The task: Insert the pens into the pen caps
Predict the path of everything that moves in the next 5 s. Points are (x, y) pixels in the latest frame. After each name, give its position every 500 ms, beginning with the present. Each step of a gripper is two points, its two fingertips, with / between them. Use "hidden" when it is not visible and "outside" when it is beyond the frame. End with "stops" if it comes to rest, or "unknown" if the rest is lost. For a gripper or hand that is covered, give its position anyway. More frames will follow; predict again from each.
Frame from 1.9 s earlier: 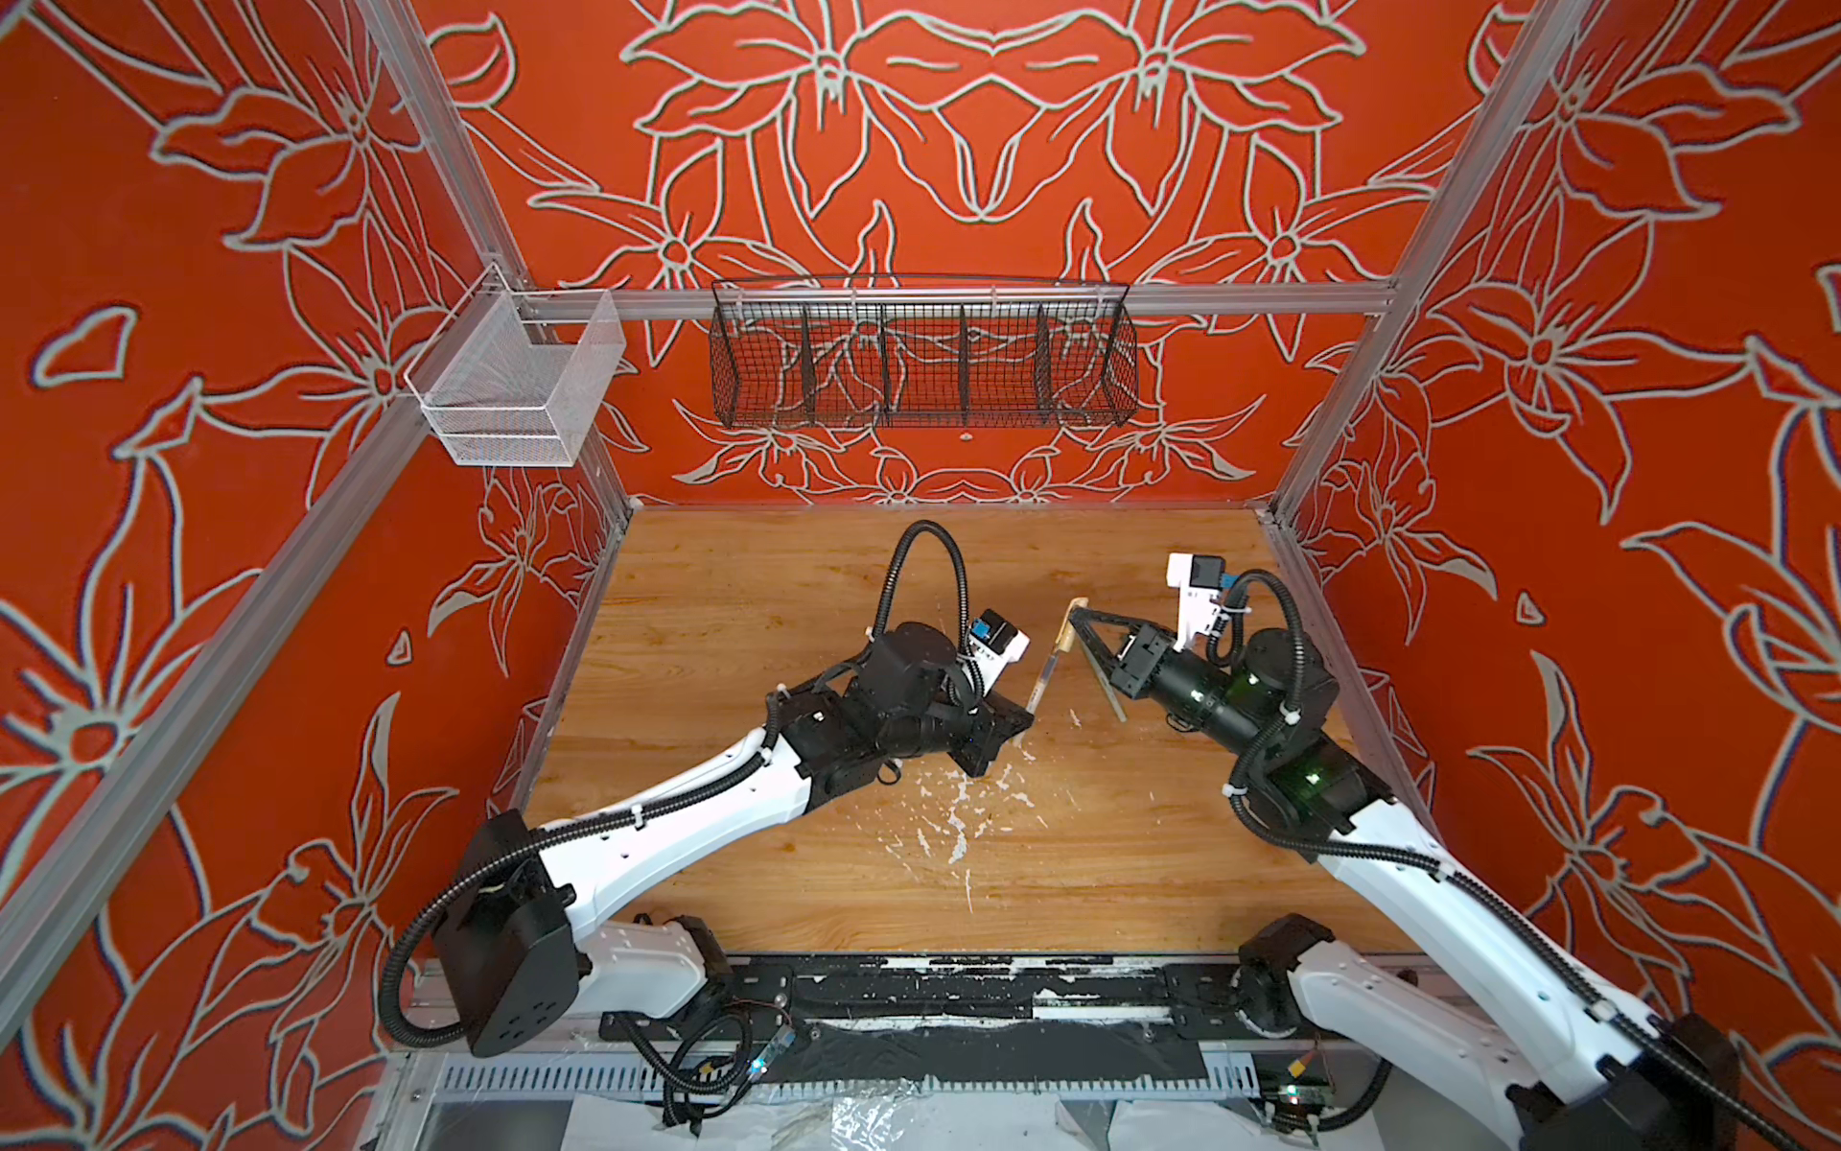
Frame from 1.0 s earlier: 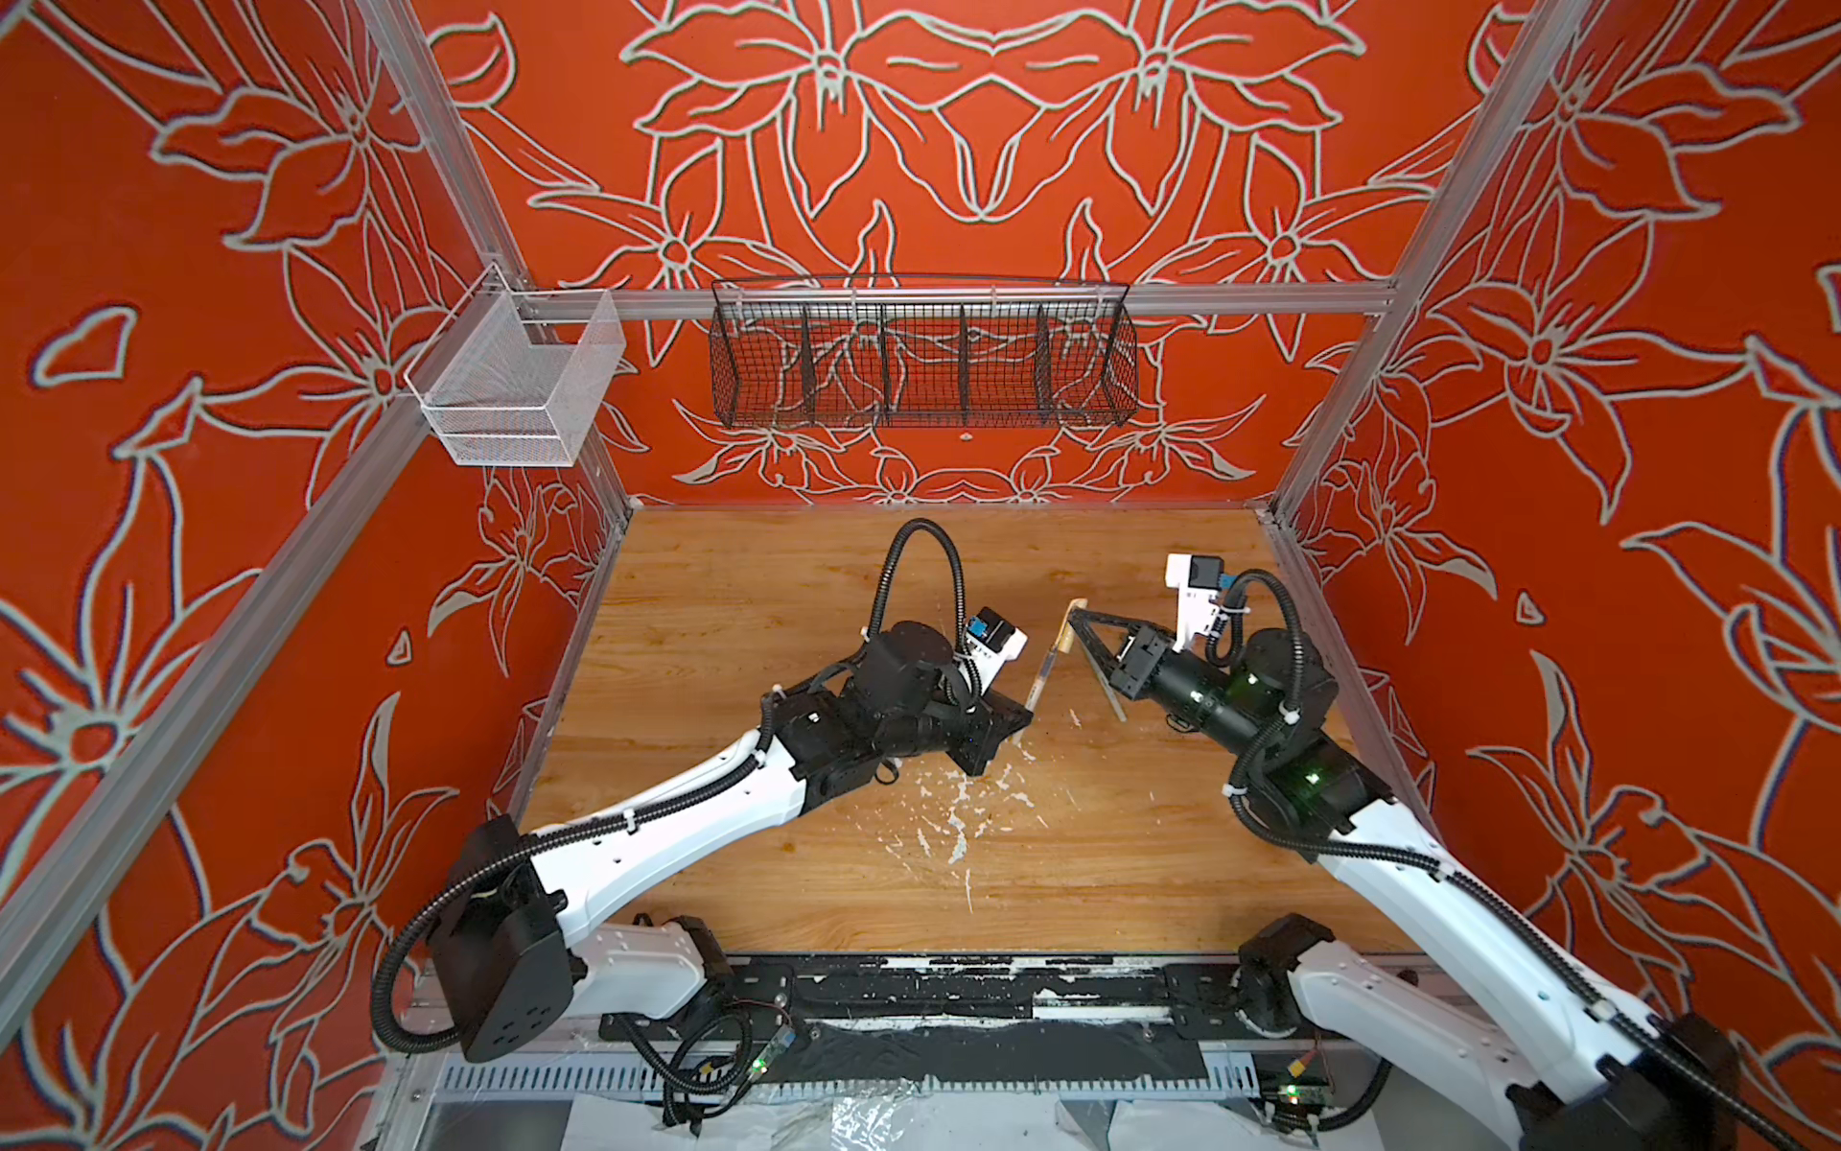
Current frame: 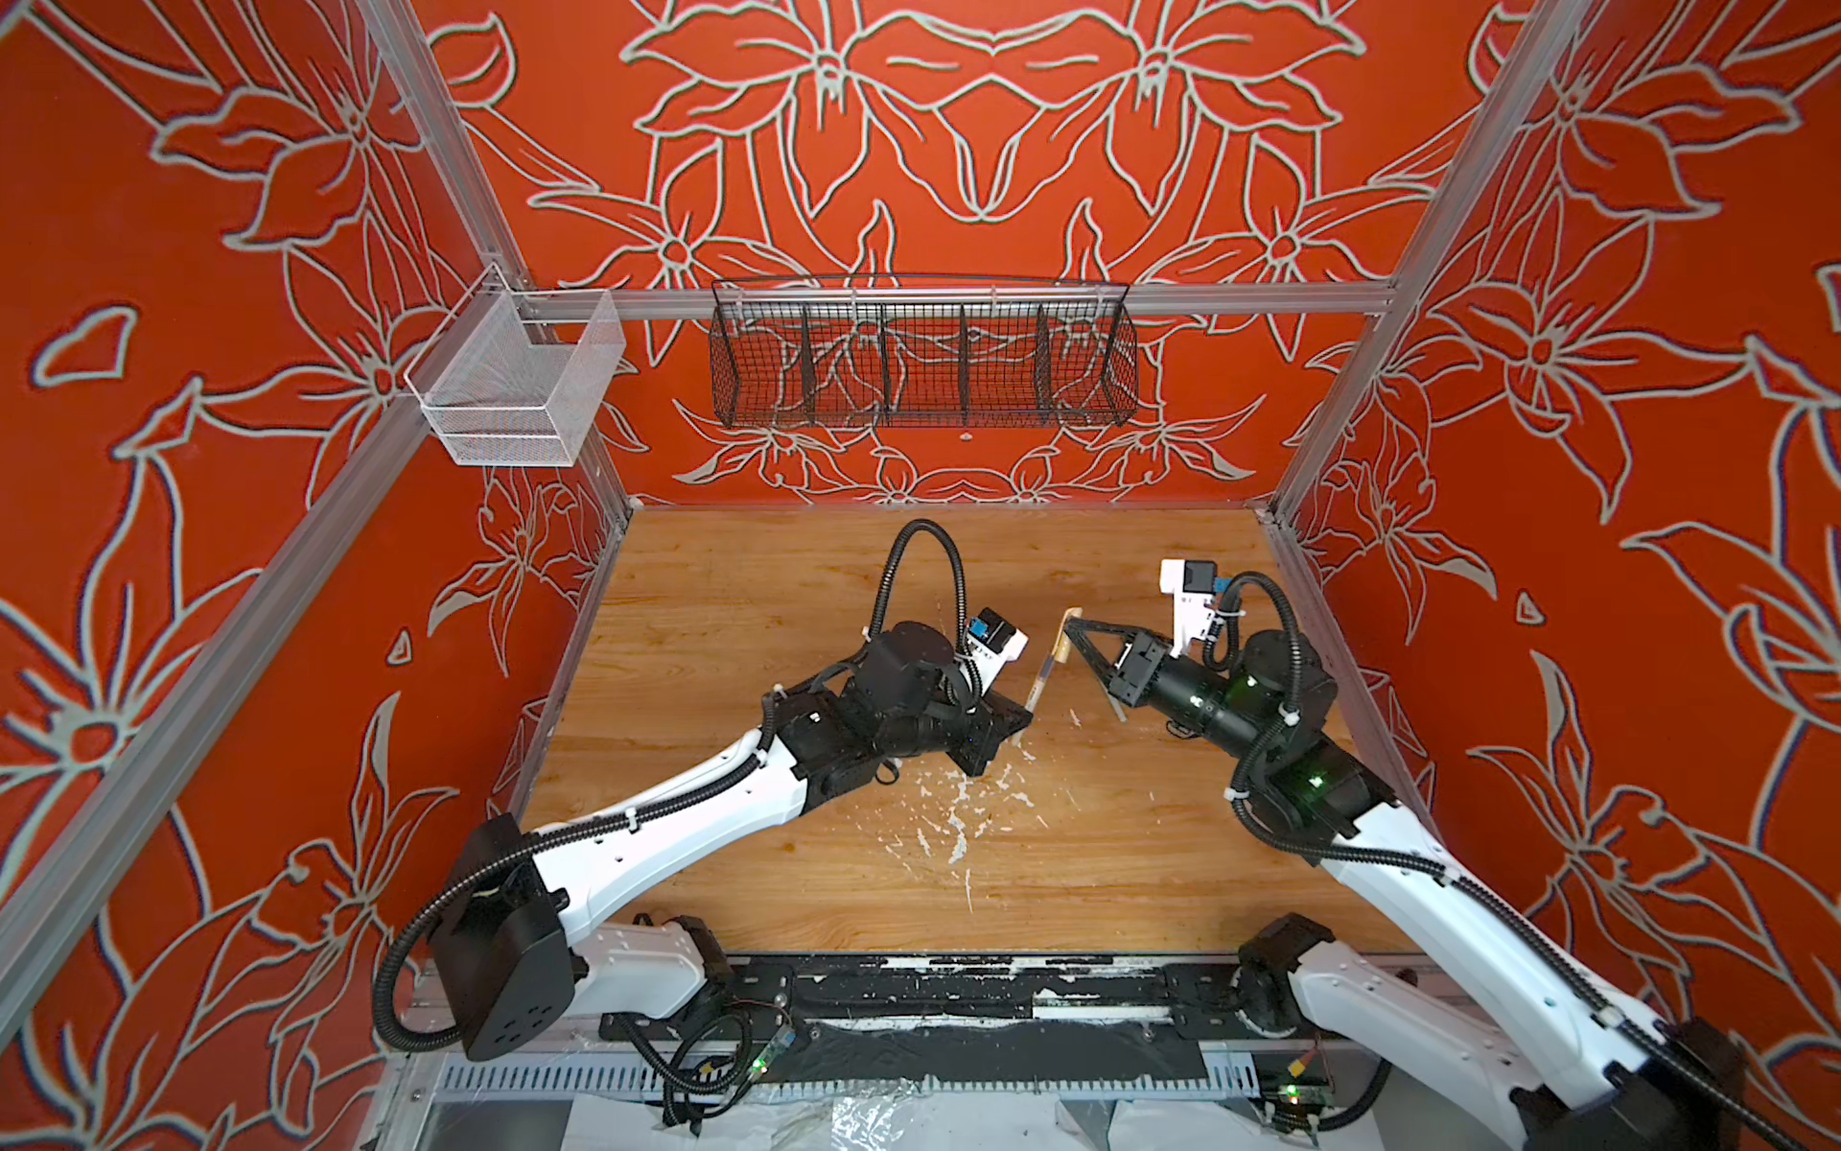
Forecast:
robot's right gripper: (1068, 625)/(1071, 625) (1074, 616)/(1078, 617) (1073, 612)/(1077, 612) (1069, 614)/(1072, 615) (1071, 619)/(1074, 620) (1075, 617)/(1078, 618) (1073, 612)/(1076, 612) (1074, 612)/(1077, 612) (1070, 621)/(1074, 621) (1073, 620)/(1076, 621) (1103, 614)/(1106, 613)

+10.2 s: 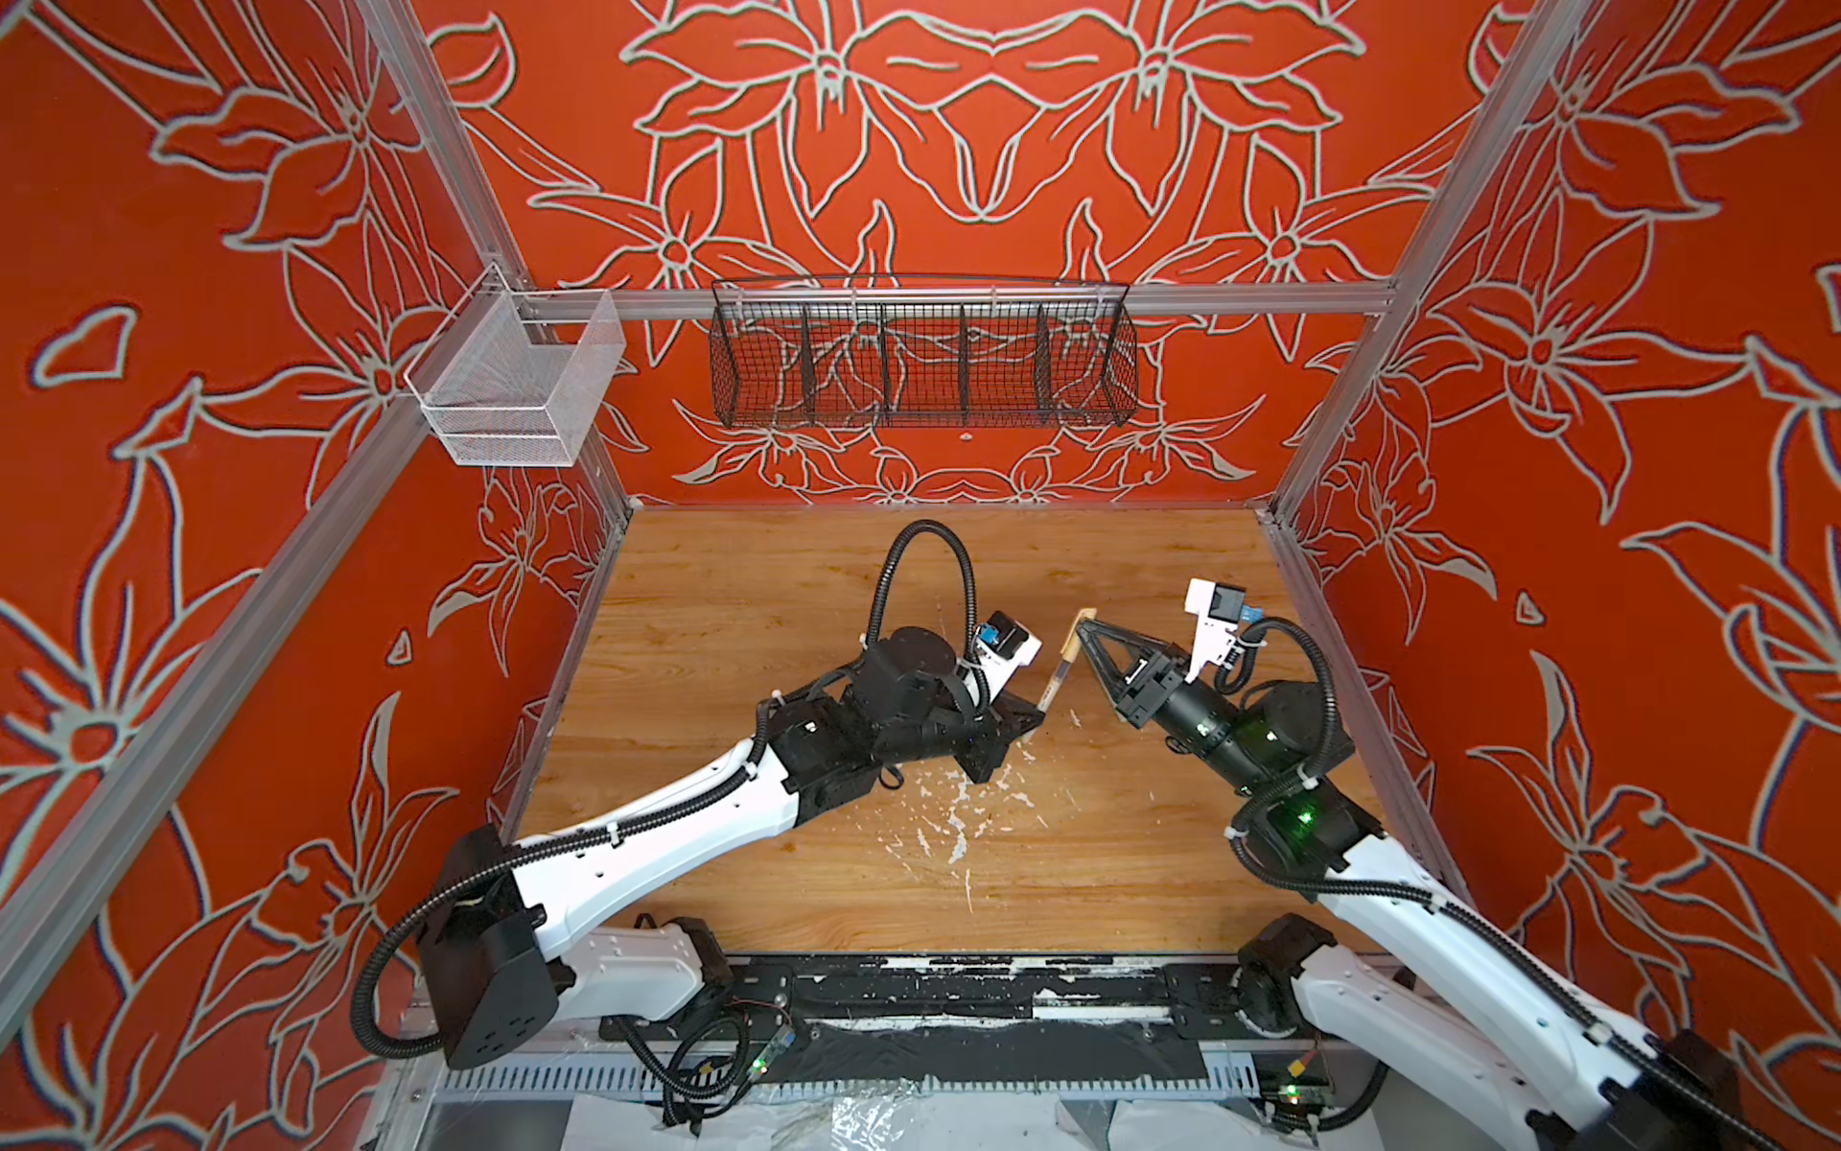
beige pen: (1047, 696) (1051, 677) (1063, 662) (1068, 662) (1069, 665) (1070, 667) (1064, 667) (1055, 666) stops
robot's left gripper: (1038, 714)/(1040, 716) (1041, 696)/(1043, 698) (1057, 679)/(1059, 681) (1058, 685)/(1060, 687) (1061, 689)/(1063, 692) (1061, 691)/(1063, 694) (1045, 693)/(1068, 724) (1040, 685)/(1059, 710) (1047, 689)/(1055, 699) (1045, 686)/(1054, 697) (1045, 680)/(1047, 682)
robot's right gripper: (1080, 626)/(1082, 625) (1073, 628)/(1077, 626) (1063, 656)/(1076, 646) (1049, 643)/(1062, 631) (1056, 646)/(1066, 634) (1059, 642)/(1063, 639) (1045, 641)/(1049, 638) (1038, 645)/(1042, 642) (1028, 641)/(1032, 638) (1029, 640)/(1032, 637) (1037, 644)/(1053, 635)

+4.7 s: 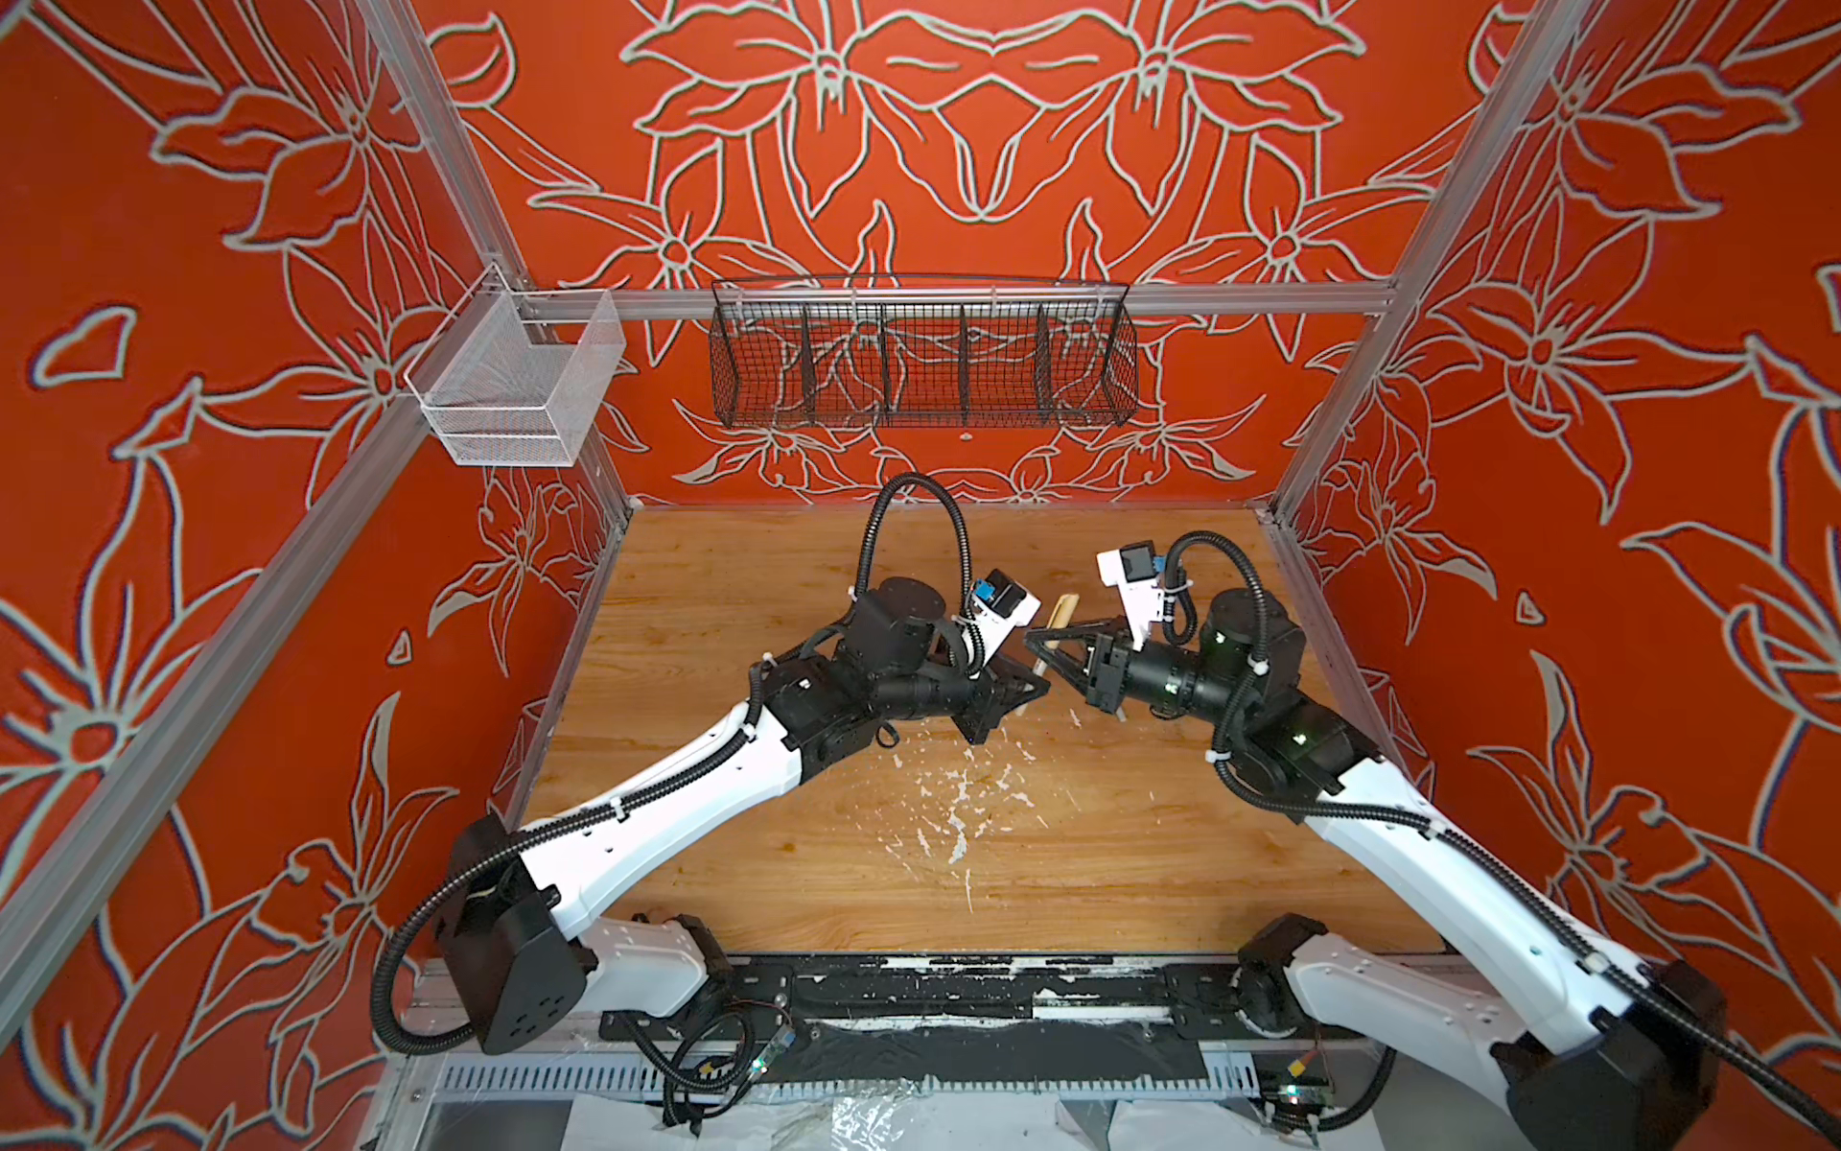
beige pen: (1041, 659) (1046, 664) (1049, 667) (1050, 670) (1062, 656) (1081, 648) (1074, 688) (1020, 844) (1015, 864) (1010, 883) (1007, 895)
beige pen cap: (1062, 616) (1069, 618) (1070, 621) (1070, 626) (1082, 613) (1103, 601) (1103, 617) (1076, 679) hidden hidden hidden
robot's left gripper: (1043, 684)/(1045, 687) (1046, 681)/(1049, 684) (1048, 685)/(1051, 689) (1051, 689)/(1054, 693) (1061, 670)/(1063, 673) (1081, 652)/(1083, 654) (1090, 648)/(1092, 650) (1067, 546)/(1068, 547) (938, 624)/(968, 633) (939, 816)/(986, 836) (971, 862)/(1016, 885)
robot's right gripper: (1028, 638)/(1031, 635) (1079, 633)/(1098, 623) (1070, 617)/(1083, 609) (1067, 614)/(1074, 609) (1075, 600)/(1078, 598) (1096, 588)/(1099, 586) (1106, 592)/(1109, 591) (1077, 642)/(1081, 641) (1072, 664)/(1078, 665) (1103, 701)/(1109, 703) (1109, 718)/(1116, 720)

